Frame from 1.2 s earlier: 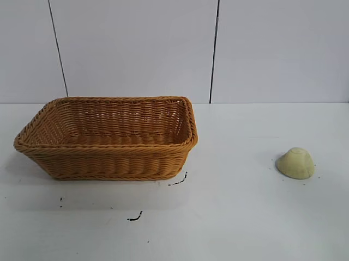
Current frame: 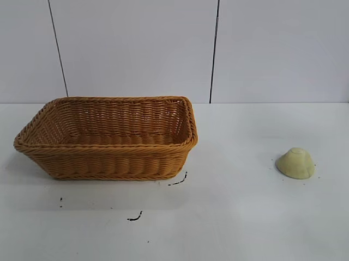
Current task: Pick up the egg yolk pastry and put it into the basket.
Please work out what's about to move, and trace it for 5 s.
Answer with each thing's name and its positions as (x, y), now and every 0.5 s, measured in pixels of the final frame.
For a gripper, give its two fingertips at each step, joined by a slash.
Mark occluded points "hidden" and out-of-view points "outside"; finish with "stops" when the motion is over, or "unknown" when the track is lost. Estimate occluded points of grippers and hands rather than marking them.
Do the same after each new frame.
pale yellow egg yolk pastry: (296, 163) (296, 163) (296, 163) (296, 163) (296, 163) (296, 163) (300, 155) (305, 112) (281, 63) (198, 66) (128, 107)
black robot gripper: outside outside (305, 123)/(348, 125) (287, 139)/(338, 141) (275, 155)/(324, 157) (278, 167)/(320, 168) (292, 163)/(315, 159) (298, 120)/(320, 111) (273, 71)/(296, 60) (191, 74)/(211, 63) (121, 115)/(140, 106)

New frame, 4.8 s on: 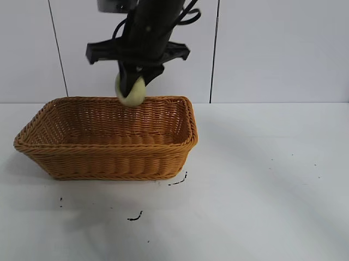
pale yellow egg yolk pastry: (130, 89) (122, 141) stops
black robot gripper: (125, 97)/(143, 87) (111, 147)/(135, 142) (103, 104)/(141, 100) (150, 63)/(189, 62) (227, 49)/(264, 51) (261, 58)/(298, 61) (285, 35)/(328, 39) outside outside outside outside

